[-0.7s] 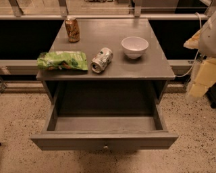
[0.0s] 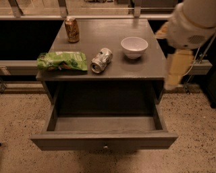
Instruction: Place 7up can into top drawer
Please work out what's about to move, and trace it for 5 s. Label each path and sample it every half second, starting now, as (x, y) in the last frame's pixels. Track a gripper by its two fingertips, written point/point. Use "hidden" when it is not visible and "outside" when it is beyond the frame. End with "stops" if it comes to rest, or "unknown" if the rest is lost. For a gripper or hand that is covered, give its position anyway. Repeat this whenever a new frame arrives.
silver 7up can: (102, 60) (102, 60) (102, 60) (102, 60) (102, 60) (102, 61) (102, 61) (110, 59) (118, 58) (133, 58) (146, 68)
robot gripper: (155, 36)/(169, 89) (129, 33)/(149, 84) (111, 25)/(137, 71) (98, 30)/(129, 66) (93, 39)/(121, 66) (93, 50)/(115, 67) (92, 61)/(108, 69) (100, 59)/(115, 69) (108, 57)/(123, 69) (123, 51)/(137, 68) (137, 58)/(147, 77)

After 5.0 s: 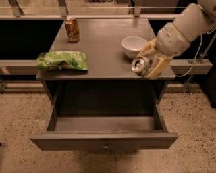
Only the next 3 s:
silver 7up can: (146, 68) (149, 79) (145, 90) (138, 102) (132, 108) (130, 111) (130, 110)
robot gripper: (137, 58)/(147, 77) (143, 68)/(148, 87) (141, 76)/(143, 96) (136, 90)/(134, 107) (131, 97)/(128, 113) (129, 100)/(125, 115) (130, 99)/(126, 115)

